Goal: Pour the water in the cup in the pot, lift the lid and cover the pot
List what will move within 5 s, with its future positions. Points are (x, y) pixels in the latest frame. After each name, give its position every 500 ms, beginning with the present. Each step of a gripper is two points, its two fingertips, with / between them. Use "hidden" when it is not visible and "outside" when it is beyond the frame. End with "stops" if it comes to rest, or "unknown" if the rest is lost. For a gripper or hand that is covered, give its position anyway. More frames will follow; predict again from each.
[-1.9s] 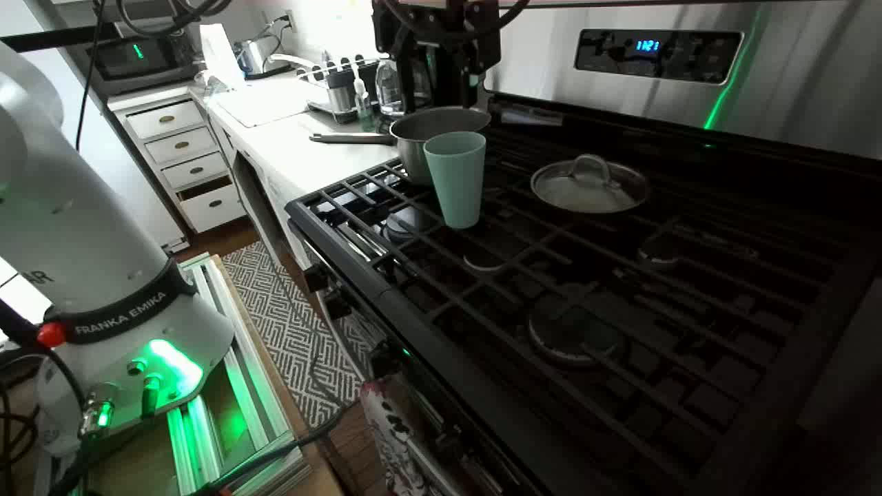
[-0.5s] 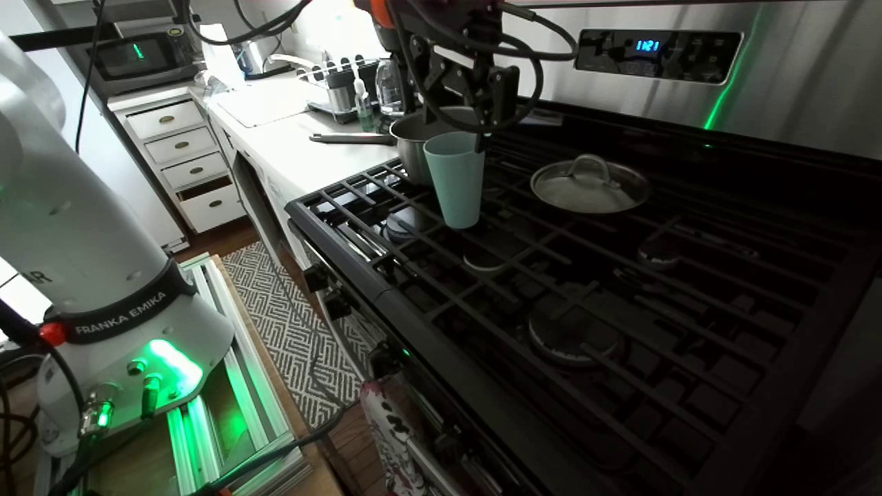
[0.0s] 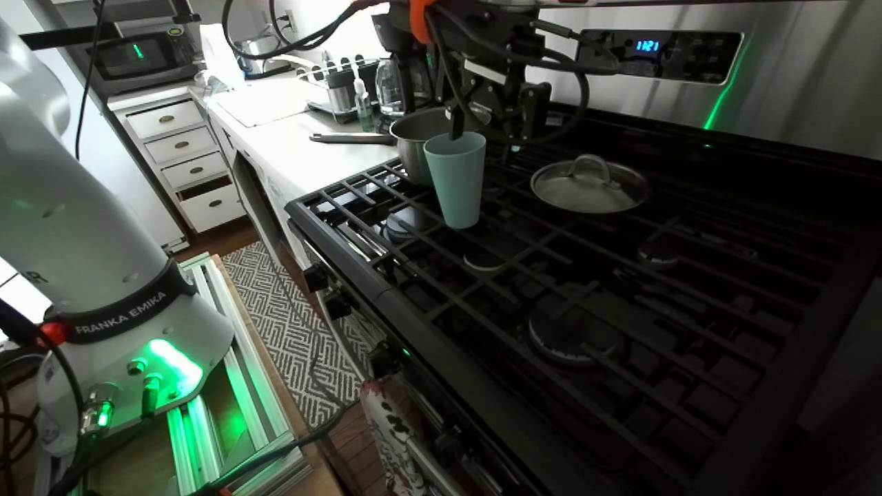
mint green plastic cup: (456, 178) (456, 178) (460, 175) (460, 165) (454, 141) (463, 128) (469, 122) (471, 120) (485, 108) (486, 90) (485, 80)
gripper: (507, 166)/(458, 141) (500, 183)/(471, 168) (486, 178)/(483, 176) (486, 165)/(484, 165) (480, 135)/(478, 134) (487, 127)/(484, 126) (493, 104)/(490, 104) (496, 106)/(493, 106) (508, 84)/(505, 85) (506, 64)/(504, 65) (498, 52)/(496, 54)

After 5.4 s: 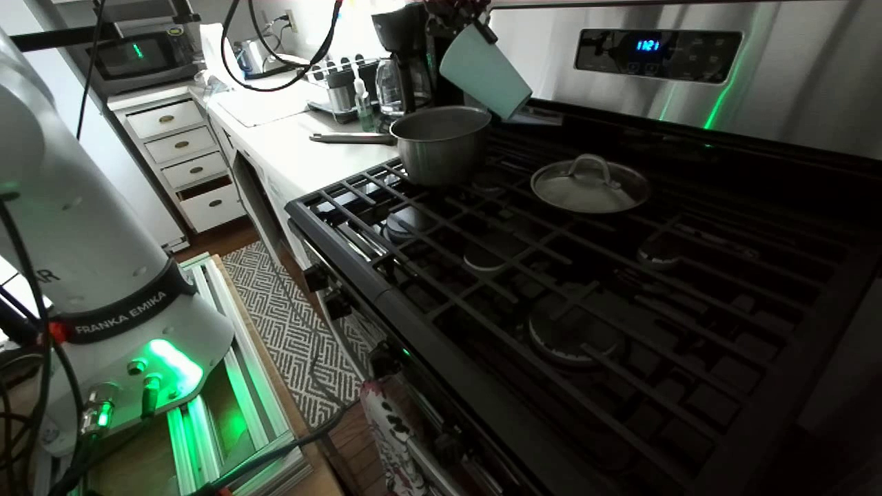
mint green plastic cup: (484, 72) (490, 63) (493, 56) (495, 51) (496, 46) (498, 41) (499, 40) (496, 56) (494, 73) (493, 89) (479, 105)
gripper: (495, 41)/(493, 44) (496, 32)/(495, 35) (497, 24)/(495, 26) (497, 17)/(496, 20) (494, 14)/(493, 17) (495, 8)/(494, 11) (495, 6)/(494, 9) (496, 11)/(495, 14) (499, 41)/(497, 44) (510, 60)/(508, 62) (502, 77)/(499, 78)

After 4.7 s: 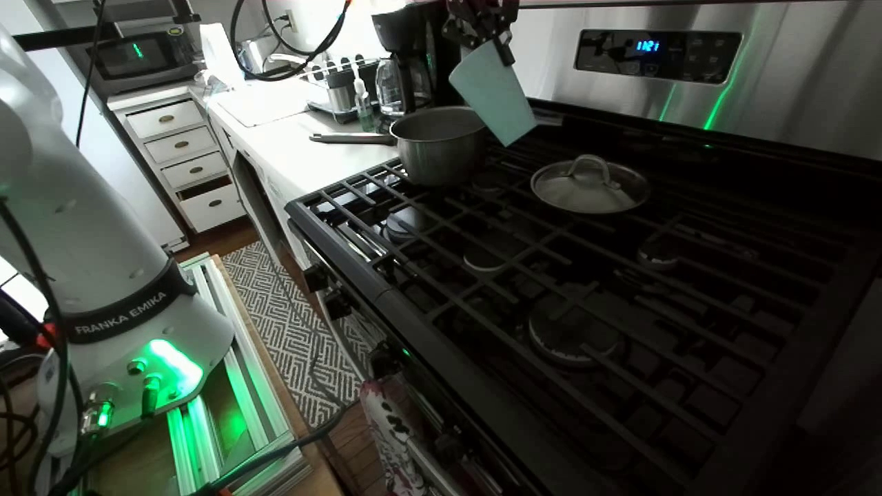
mint green plastic cup: (492, 92) (467, 116) (452, 146) (431, 163) (423, 176) (418, 186) (421, 188) (424, 189) stops
gripper: (511, 64)/(508, 66) (493, 92)/(490, 93) (479, 124)/(476, 125) (461, 151)/(458, 151) (453, 163)/(450, 163) (447, 174)/(444, 174) (454, 176)/(451, 176) (451, 179)/(448, 179) (459, 182)/(440, 182) (475, 176)/(425, 177) (484, 158)/(423, 161)

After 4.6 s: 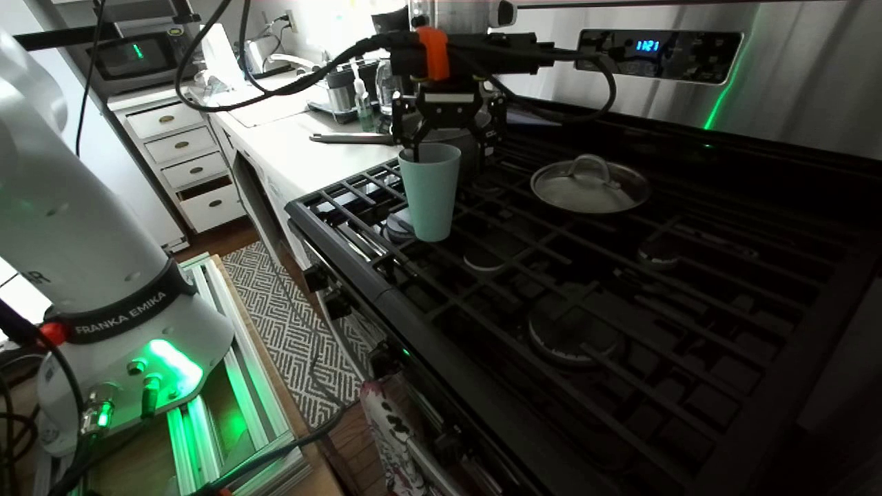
gripper: (478, 173)/(422, 174) (485, 151)/(424, 155) (494, 112)/(430, 122) (517, 74)/(454, 82) (520, 82)/(459, 87) (555, 94)/(505, 86) (575, 111)/(542, 96) (581, 146)/(559, 124) (581, 168)/(566, 143) (586, 172)/(575, 147) (584, 176)/(579, 163)

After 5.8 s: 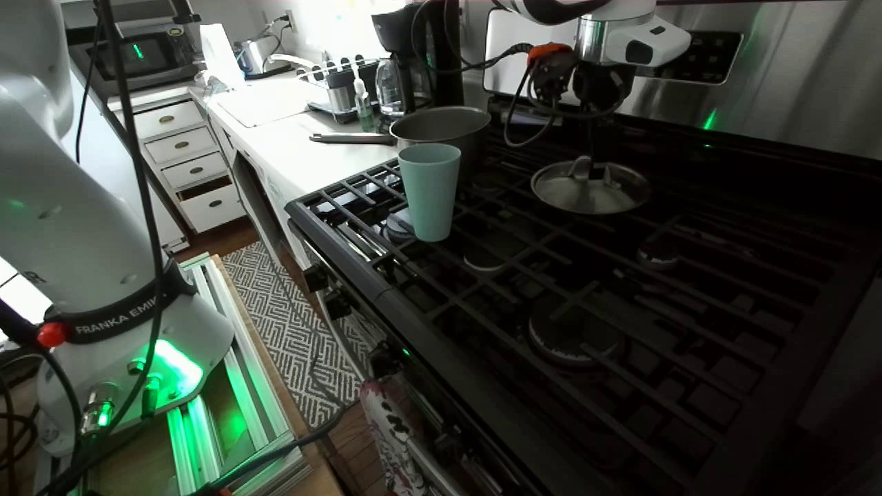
steel pot lid: (590, 185) (591, 185) (592, 186) (599, 177) (610, 145) (609, 122) (597, 113) (560, 92) (527, 89) (513, 93) (489, 91)
gripper: (595, 180)/(586, 154) (594, 181)/(588, 165) (592, 179)/(591, 176) (595, 177)/(594, 174) (611, 134)/(609, 131) (607, 114)/(605, 112) (596, 105)/(594, 103) (562, 80)/(559, 78) (516, 81)/(513, 79) (514, 85)/(511, 84) (488, 80)/(485, 80)

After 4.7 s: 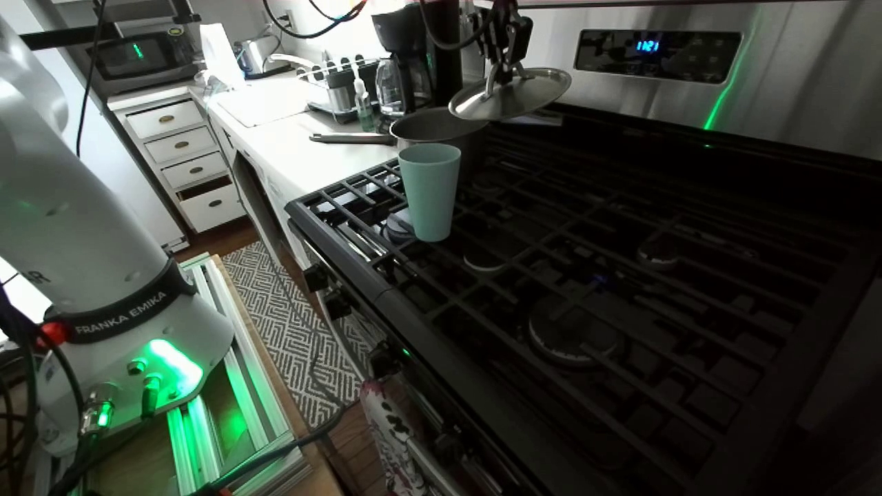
steel pot lid: (510, 94) (479, 90) (458, 103) (452, 113) (449, 116) (447, 117) (444, 117) (443, 118) stops
gripper: (507, 85)/(504, 83) (478, 81)/(475, 80) (457, 95)/(454, 94) (453, 108)/(450, 107) (448, 109)/(445, 108) (446, 109)/(443, 109) (444, 112)/(441, 112) (444, 113)/(441, 113) (443, 113)/(440, 113) (449, 112)/(434, 112) (459, 91)/(425, 93)

